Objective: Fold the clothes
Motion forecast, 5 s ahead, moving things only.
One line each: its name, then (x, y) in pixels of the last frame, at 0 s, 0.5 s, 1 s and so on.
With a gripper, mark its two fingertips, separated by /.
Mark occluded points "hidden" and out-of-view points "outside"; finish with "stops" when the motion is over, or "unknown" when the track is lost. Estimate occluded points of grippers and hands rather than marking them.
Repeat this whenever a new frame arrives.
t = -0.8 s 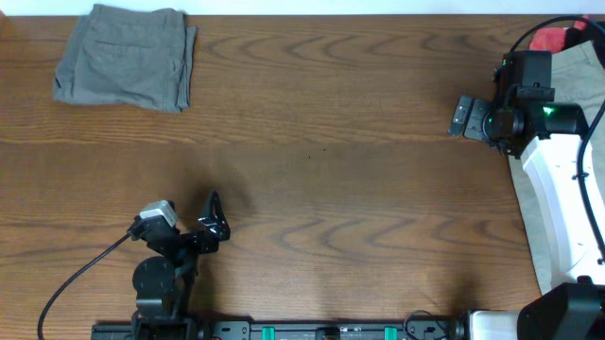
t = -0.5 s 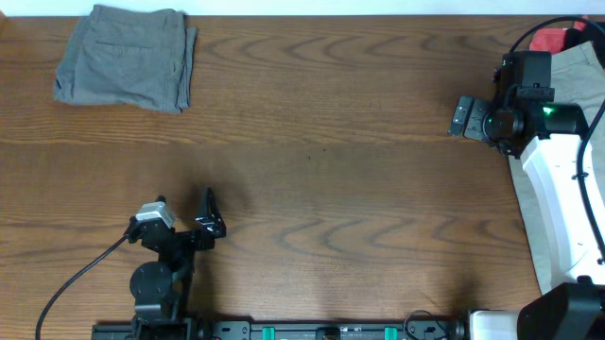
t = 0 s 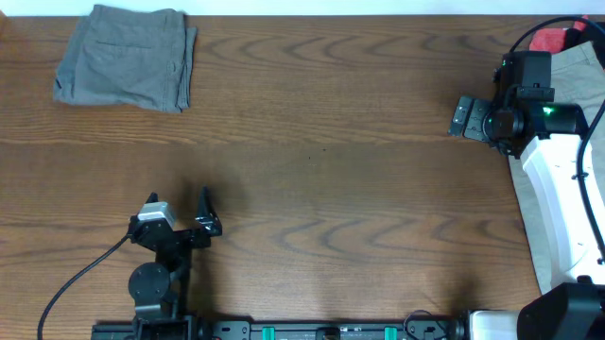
robot's right gripper: (458, 119)/(509, 131) (458, 119)/(509, 131) (458, 119)/(509, 131) (459, 119)/(509, 132) (500, 111)/(564, 127) (538, 168)/outside (471, 179)/(530, 179) (443, 186)/(494, 182) (439, 183)/(489, 178) (432, 190)/(479, 188) (432, 190)/(479, 188)

